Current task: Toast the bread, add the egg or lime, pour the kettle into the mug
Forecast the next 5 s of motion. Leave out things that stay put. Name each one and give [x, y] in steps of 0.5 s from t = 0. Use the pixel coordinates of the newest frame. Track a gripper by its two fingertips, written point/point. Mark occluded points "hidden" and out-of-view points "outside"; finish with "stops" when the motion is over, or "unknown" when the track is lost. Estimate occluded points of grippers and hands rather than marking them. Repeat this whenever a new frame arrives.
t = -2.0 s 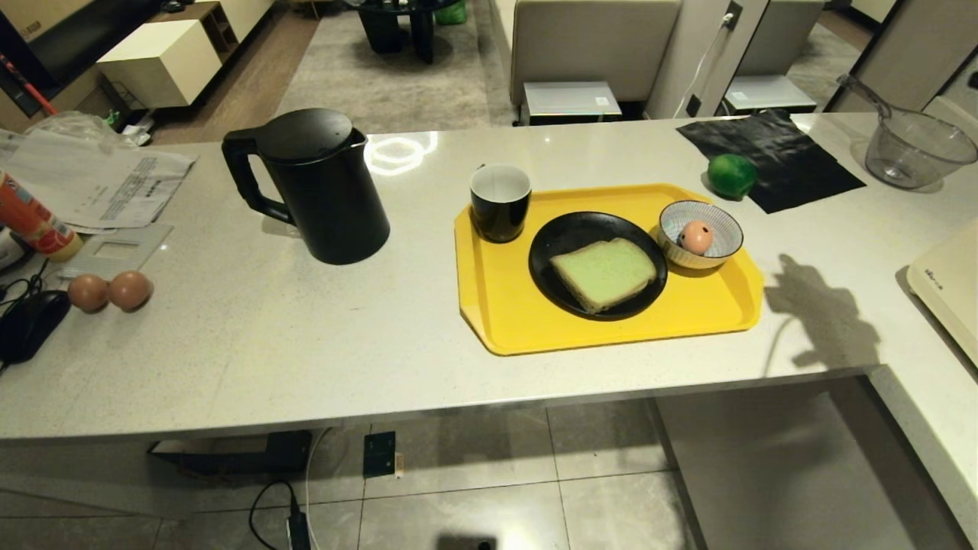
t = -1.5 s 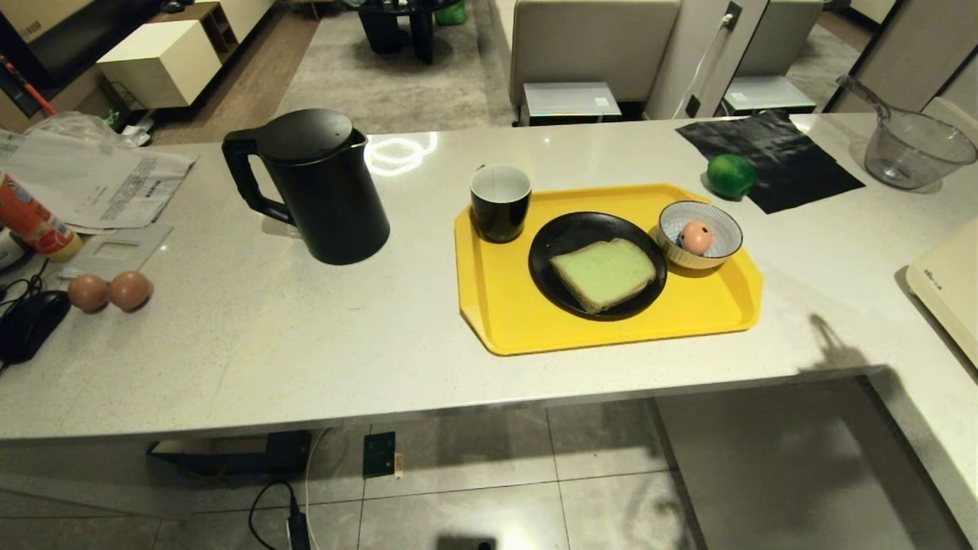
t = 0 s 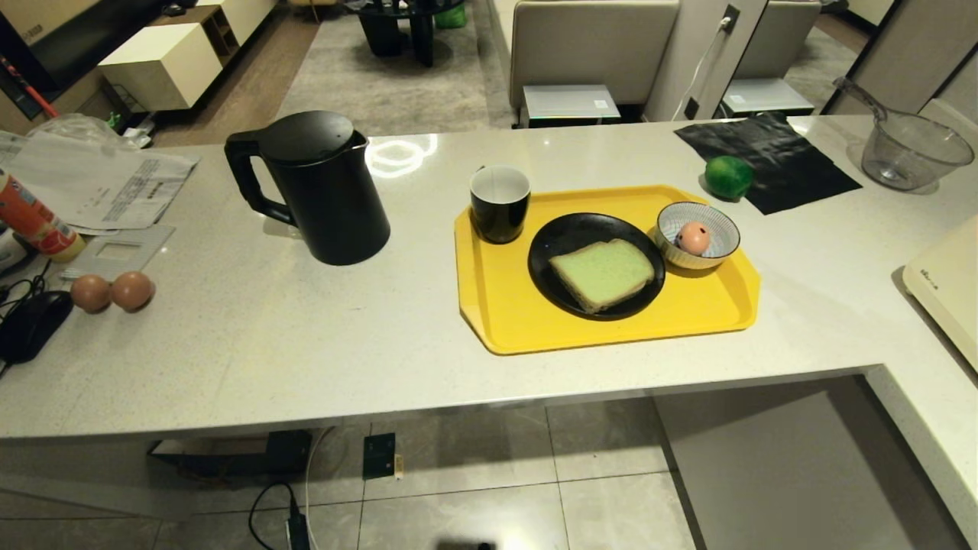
black electric kettle: [315, 186] [315, 186] [315, 186] [315, 186] [315, 186] [315, 186] [315, 186] [315, 186] [311, 195] [300, 222] [300, 222]

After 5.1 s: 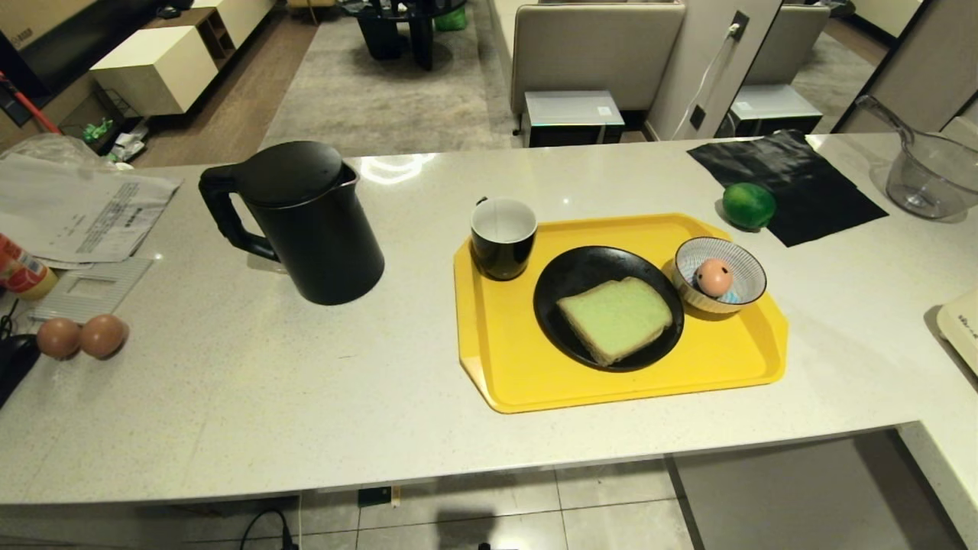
robot's left gripper: outside outside outside outside [18, 366]/[20, 365] [102, 351]/[103, 351] [134, 352]/[136, 352] [145, 325]/[146, 325] [120, 300]/[122, 300] [97, 279]/[98, 279] [49, 303]/[51, 303]

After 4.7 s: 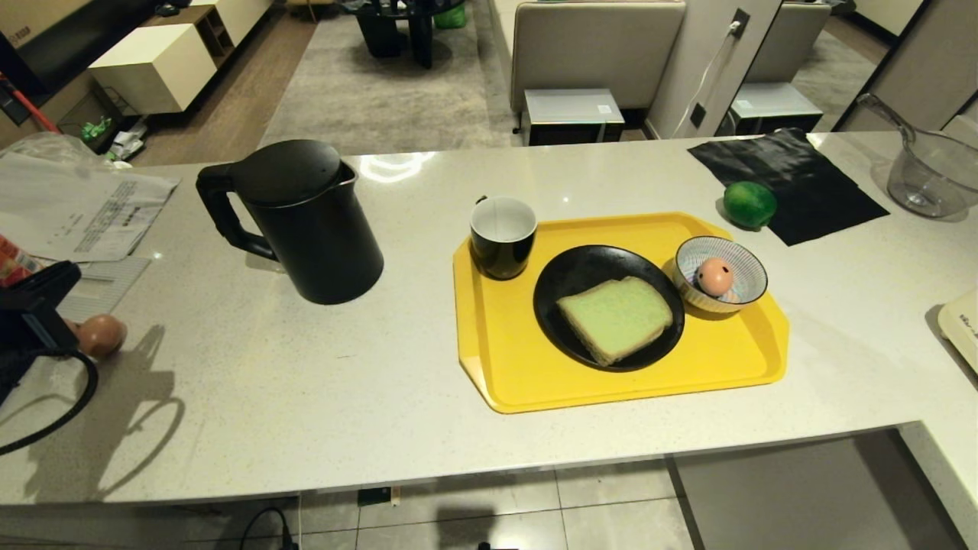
robot's left gripper: [77, 275]/[78, 275] [52, 307]/[54, 307] [114, 340]/[116, 339] [123, 340]/[124, 340] [106, 337]/[140, 334] [97, 321]/[157, 318] [119, 258]/[184, 263] [158, 231]/[219, 239] [188, 217]/[247, 227] [195, 202]/[253, 214] [205, 191]/[262, 204]

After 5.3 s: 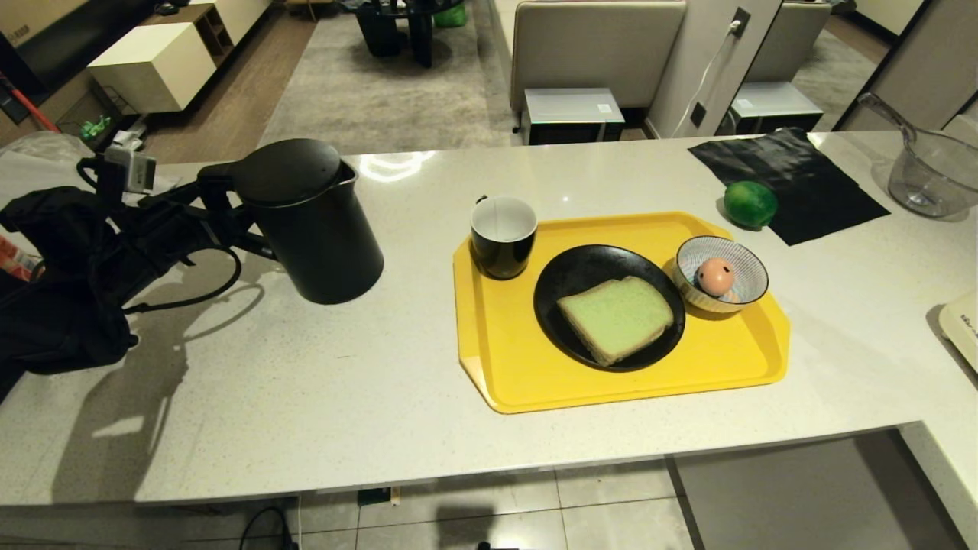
black electric kettle: [300, 222] [300, 222] [302, 218] [307, 196] [314, 162] [321, 128] [312, 96] [293, 65] [285, 52] stops
robot's left gripper: [211, 187]/[267, 200] [221, 180]/[264, 190] [245, 183]/[259, 186] [256, 177]/[271, 180] [249, 134]/[265, 136] [256, 79]/[273, 80] [233, 25]/[252, 25] outside outside stops

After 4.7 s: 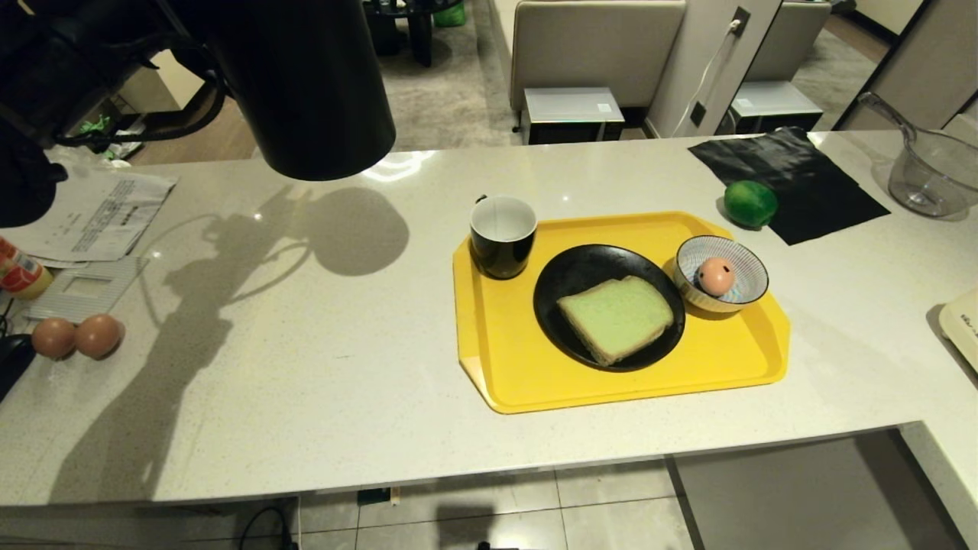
black electric kettle: [284, 53] [284, 51] [285, 56] [286, 64] [300, 93] [332, 128] [362, 145] [360, 143] [358, 158] [367, 183] [379, 180]
robot's left gripper: outside outside outside outside [220, 1]/[242, 5] [285, 60]/[303, 69] [309, 69]/[326, 78] [308, 65]/[326, 74] [311, 83]/[328, 94] [316, 111]/[332, 124] [334, 106]/[349, 119]

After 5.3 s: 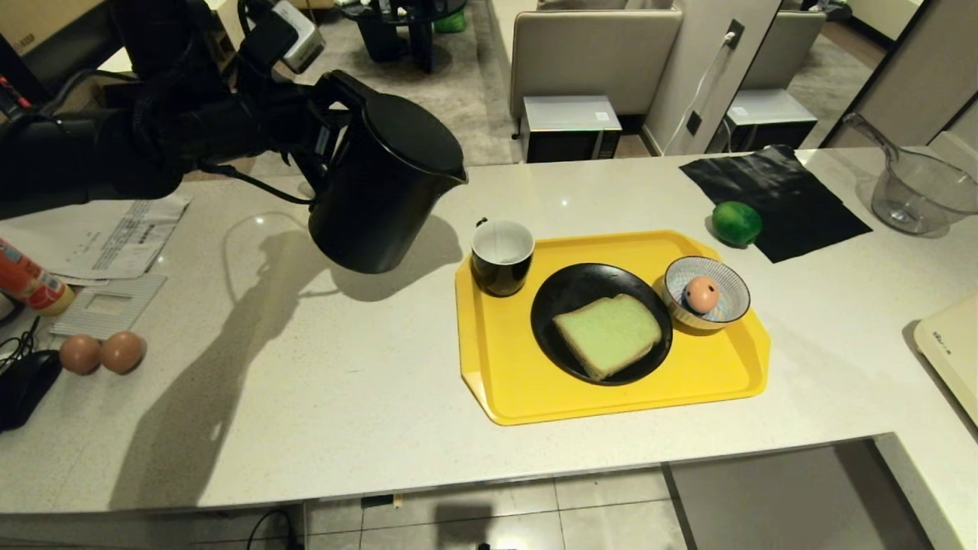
black electric kettle: [381, 173] [386, 151] [390, 131] [381, 119] [370, 78] [370, 64] [367, 49] [362, 50] [362, 47] [341, 89] [327, 141]
robot's left gripper: [333, 93]/[350, 106] [329, 63]/[349, 74] [325, 54]/[345, 65] [321, 47]/[341, 58] outside outside outside outside outside outside [279, 46]/[298, 64]

